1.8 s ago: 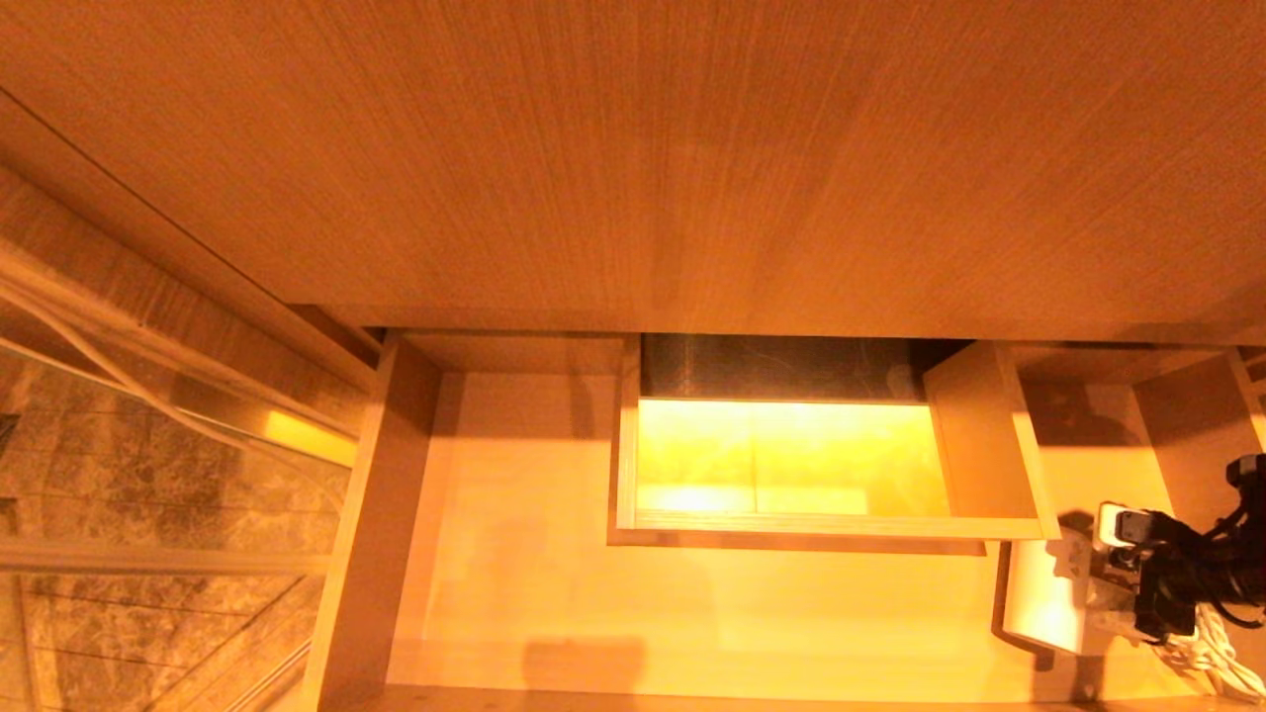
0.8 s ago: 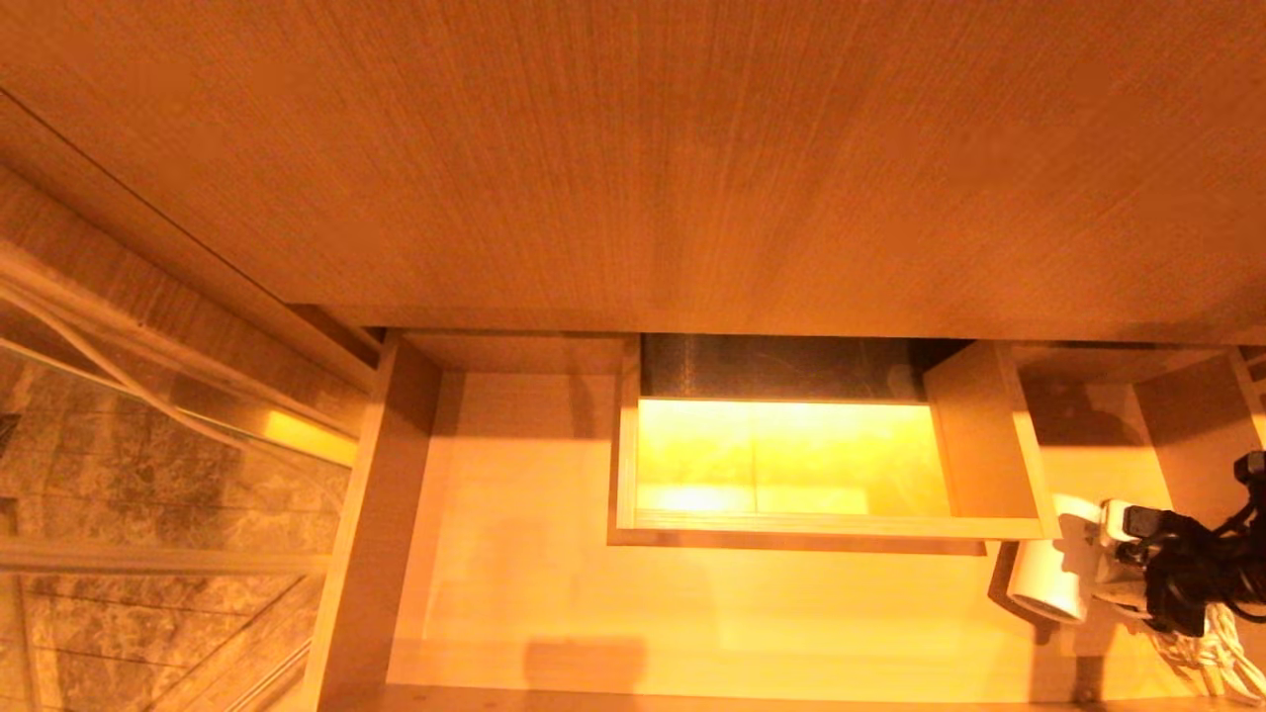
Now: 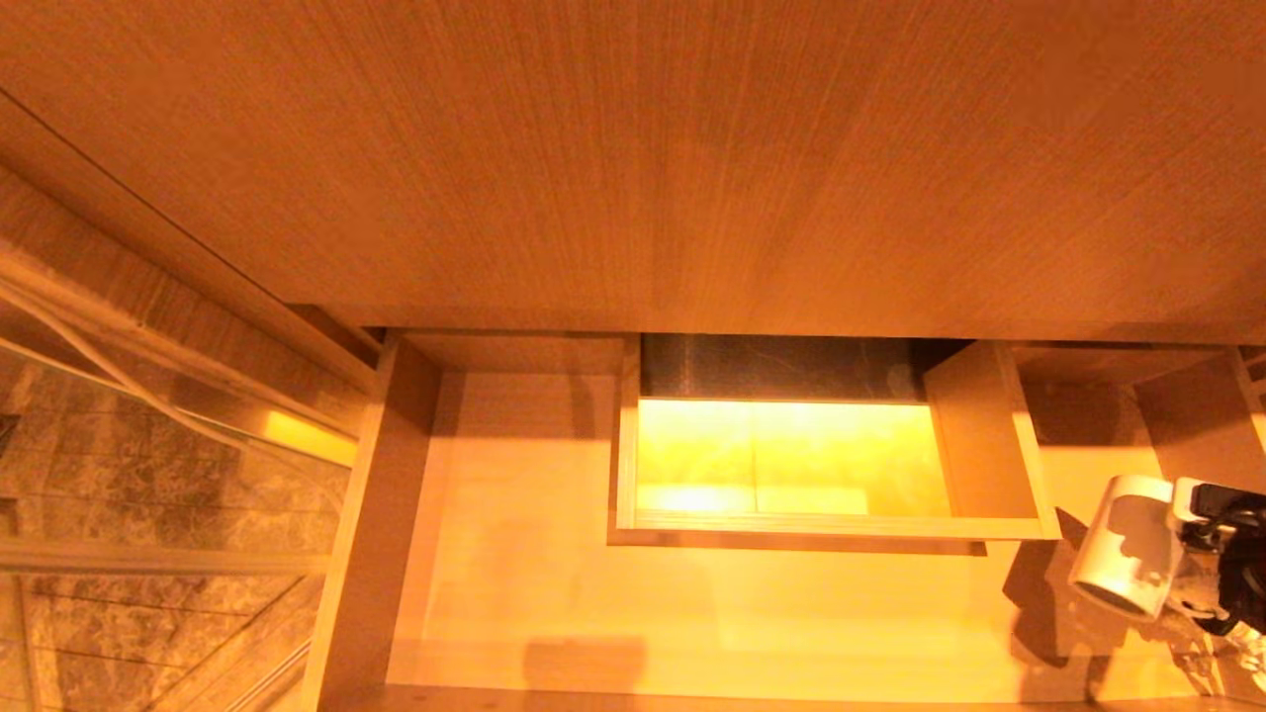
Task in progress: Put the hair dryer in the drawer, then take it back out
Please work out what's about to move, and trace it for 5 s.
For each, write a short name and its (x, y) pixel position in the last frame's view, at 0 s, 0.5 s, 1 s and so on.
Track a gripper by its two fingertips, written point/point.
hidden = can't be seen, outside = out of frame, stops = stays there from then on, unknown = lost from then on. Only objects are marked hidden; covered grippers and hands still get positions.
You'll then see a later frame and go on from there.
white hair dryer: (1153, 562) (1172, 551) (1191, 528) (1223, 494) (1253, 469) hidden hidden hidden hidden hidden hidden
robot's right gripper: (1165, 578)/(1169, 547) (1185, 569)/(1192, 538) (1202, 547)/(1213, 516) (1241, 527)/(1256, 495) outside outside outside outside outside stops

